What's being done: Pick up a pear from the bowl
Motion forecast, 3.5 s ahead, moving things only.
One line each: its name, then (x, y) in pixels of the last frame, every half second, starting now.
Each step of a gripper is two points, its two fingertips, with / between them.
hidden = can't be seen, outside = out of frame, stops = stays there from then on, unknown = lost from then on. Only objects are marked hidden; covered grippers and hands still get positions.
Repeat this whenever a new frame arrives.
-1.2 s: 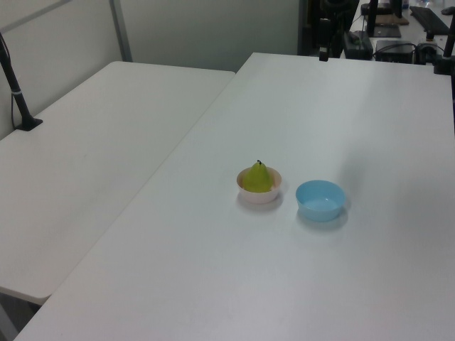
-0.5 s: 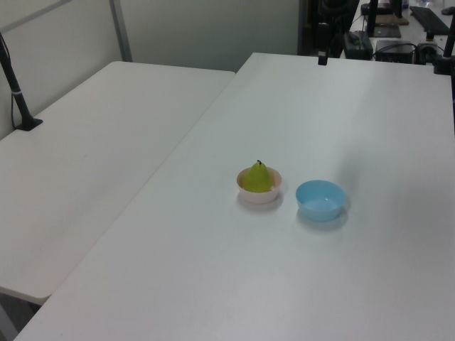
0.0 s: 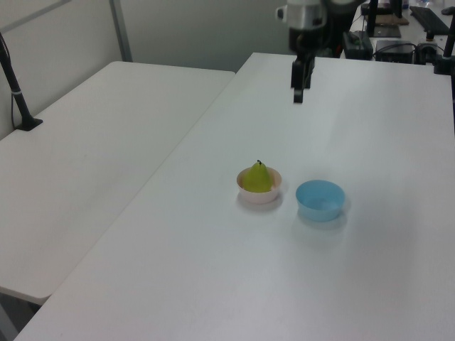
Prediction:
green pear: (258, 178) (258, 178) (258, 178) (258, 178) (257, 158) (265, 119) (286, 122) (288, 134)
gripper: (306, 90)/(299, 103) (278, 142)/(272, 159) (263, 172)/(257, 192) (262, 175)/(257, 188) (257, 165)/(252, 178) (269, 116)/(261, 127) (292, 117)/(285, 128) (293, 129)/(286, 142)

